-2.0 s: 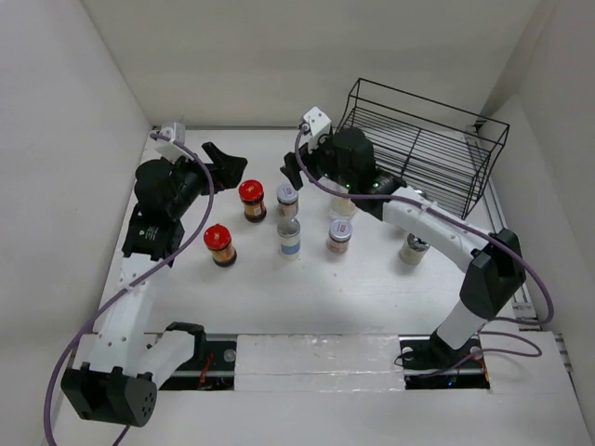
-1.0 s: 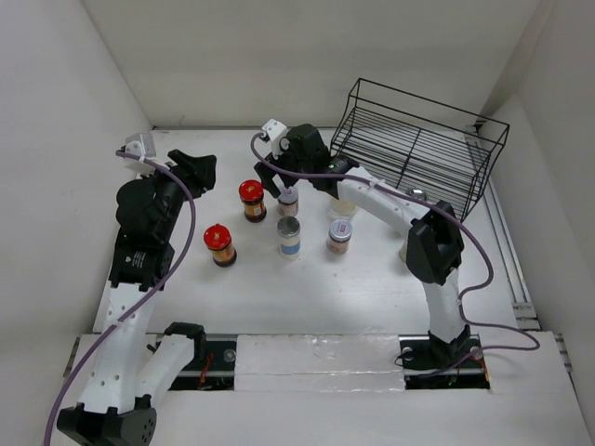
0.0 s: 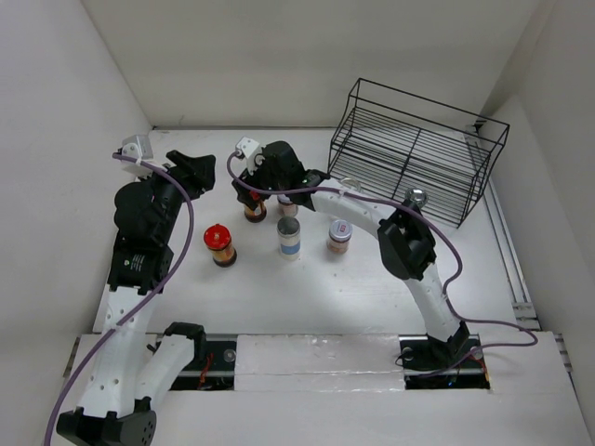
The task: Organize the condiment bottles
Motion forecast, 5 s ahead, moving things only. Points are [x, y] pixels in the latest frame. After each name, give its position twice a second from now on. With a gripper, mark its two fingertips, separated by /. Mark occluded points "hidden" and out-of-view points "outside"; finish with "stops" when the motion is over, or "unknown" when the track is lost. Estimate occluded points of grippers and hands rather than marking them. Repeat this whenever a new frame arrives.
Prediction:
red-lidded sauce jar: [253, 201] [253, 201] [254, 201] [281, 166] [353, 77] [378, 74] [374, 90] [370, 101] stops
robot's left gripper: [190, 162]/[211, 155] [192, 162]/[213, 155] [176, 168]/[198, 156] [179, 170]/[202, 156] [185, 169]/[208, 156] [188, 168]/[211, 156] [189, 168]/[212, 156] [189, 168]/[212, 156] [189, 167]/[212, 156] [201, 163]/[205, 161] [199, 165]/[213, 159]
robot's right gripper: [238, 200]/[254, 179] [237, 197]/[255, 175] [241, 202]/[255, 186] [258, 168]/[274, 153] [345, 56]/[370, 48] [371, 60]/[395, 56] [369, 72]/[392, 68] [359, 90]/[381, 87] [363, 73]/[391, 69] [282, 183]/[301, 166] [283, 235]/[303, 214]

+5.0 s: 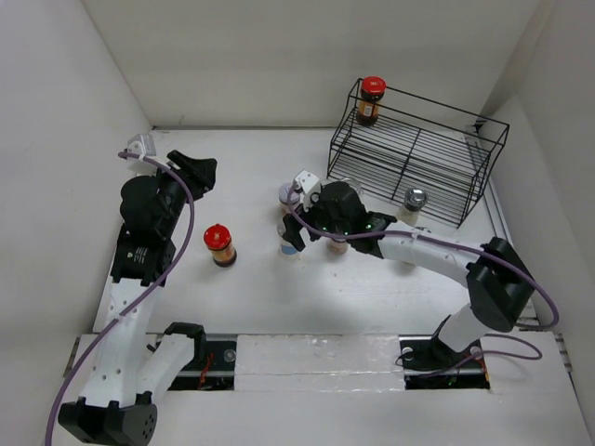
blue-label bottle with silver lid: [289, 238] [293, 234] [373, 102] [397, 89] [400, 96] [399, 105] stops
glass shaker with black and clear cap: [410, 208] [410, 208] [410, 208] [410, 208] [410, 208] [410, 208] [410, 208] [410, 208] [402, 194] [390, 172] [400, 138]
robot's left gripper: [199, 165]/[213, 159] [199, 165]/[213, 159] [200, 164]/[214, 158] [200, 164]/[214, 158] [200, 164]/[214, 158] [200, 164]/[214, 158] [194, 165]/[219, 155] [198, 166]/[222, 156] stops
robot's right gripper: [283, 235]/[303, 214] [281, 230]/[295, 216] [363, 89]/[386, 82] [404, 65]/[426, 62] [397, 81]/[417, 79] [391, 96]/[411, 94] [396, 92]/[428, 90] [419, 170]/[443, 177] [397, 191]/[425, 198] [377, 180]/[400, 181] [437, 58]/[463, 61]

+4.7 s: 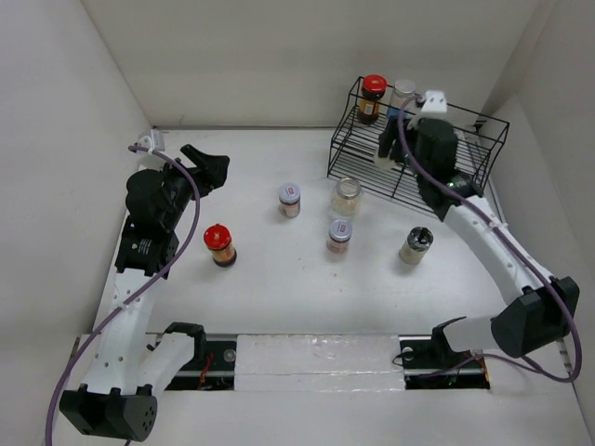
glass shaker with black and clear cap: [390, 147] [405, 132] [420, 118] stops
glass bottle with black spout: [416, 245] [416, 245] [416, 245] [416, 245] [416, 245] [415, 245] [415, 242] [415, 240] [437, 157] [468, 97] [464, 102]
robot's right gripper: [383, 136]/[407, 137] [436, 56]/[460, 59] [425, 82]/[448, 84] [412, 101]/[432, 103] [427, 91]/[459, 95] [416, 179]/[443, 187] [408, 225]/[439, 233] [410, 233]/[432, 238] [432, 125]/[457, 133] [466, 72]/[490, 79] [456, 91]/[478, 98]

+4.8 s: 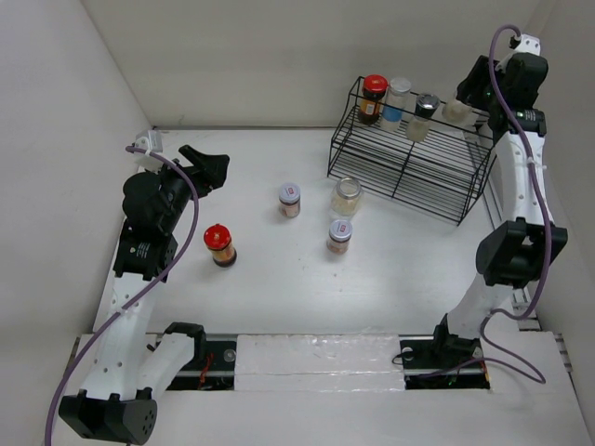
glass bottle with black spout: [464, 102] hidden hidden [445, 125] [445, 125] [445, 125] [445, 125] hidden [445, 125] stops
red-lidded sauce jar: [219, 245] [219, 245] [219, 245] [219, 245] [219, 245] [222, 246] [252, 227] [394, 113] [478, 98] [487, 110] [476, 129]
robot's left gripper: [202, 164]/[226, 155] [202, 165]/[226, 156] [202, 166]/[226, 157] [198, 166]/[218, 158] [185, 173]/[209, 158] [184, 173]/[209, 159] [185, 173]/[210, 159] [193, 171]/[217, 158] stops
robot's right gripper: [461, 85]/[483, 92] [443, 111]/[463, 117] [449, 101]/[471, 106] [277, 193]/[293, 174] [231, 254]/[240, 227] [209, 254]/[218, 228] [224, 254]/[232, 234] [371, 103]/[398, 95] [478, 73]/[506, 80] [483, 88]/[509, 96] [470, 114]/[494, 122]

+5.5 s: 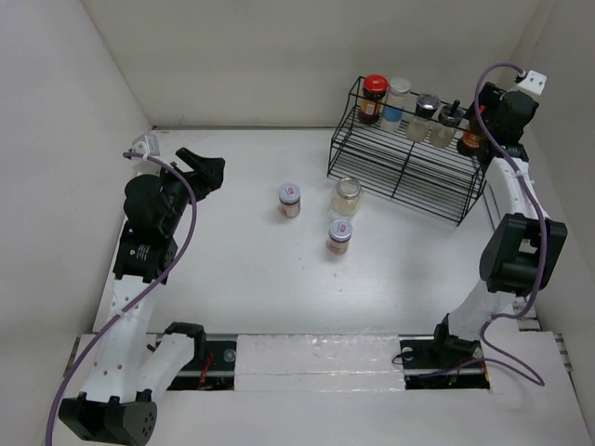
wide clear glass jar: [346, 198] [346, 198] [346, 198] [346, 197] [348, 197] [348, 199] [363, 137] [365, 127] stops
small white-lidded jar: [289, 200] [289, 200] [289, 200] [289, 200] [289, 200] [289, 200] [289, 200] [289, 200] [289, 200] [289, 200] [311, 185]
robot's right gripper: [476, 103]/[504, 114] [480, 87]/[489, 90] [343, 164]/[371, 161] [334, 190]/[362, 186] [339, 189]/[365, 186] [338, 189]/[361, 186] [352, 127]/[377, 124] [361, 115]/[385, 114] [357, 113]/[387, 111] [293, 171]/[315, 156] [281, 205]/[302, 189]

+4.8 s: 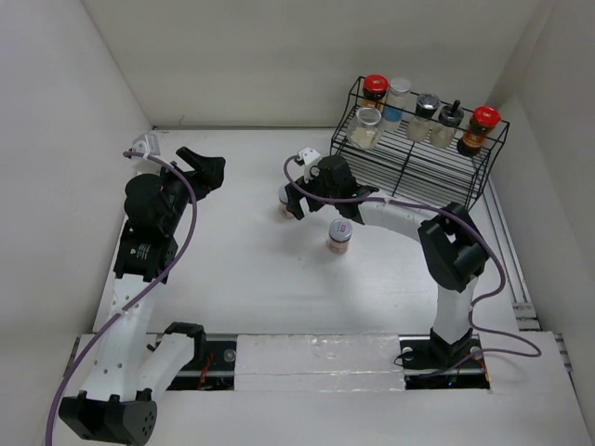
small white-lidded jar: [289, 200] [333, 170] [376, 139] [399, 134] [399, 140] stops
small white-lidded jar: [339, 236] [339, 236] [339, 236] [339, 236] [339, 236] [339, 236] [339, 236] [381, 191] [424, 150] [442, 146] [437, 153]
robot's right gripper: [286, 208]/[307, 192] [279, 200]/[294, 188] [328, 152]/[348, 144] [392, 135]/[413, 133] [387, 124]/[417, 123] [328, 204]/[355, 193] [326, 237]/[348, 228] [341, 219]/[361, 212] [423, 132]/[448, 135] [433, 145]/[456, 149] [428, 132]/[461, 138]

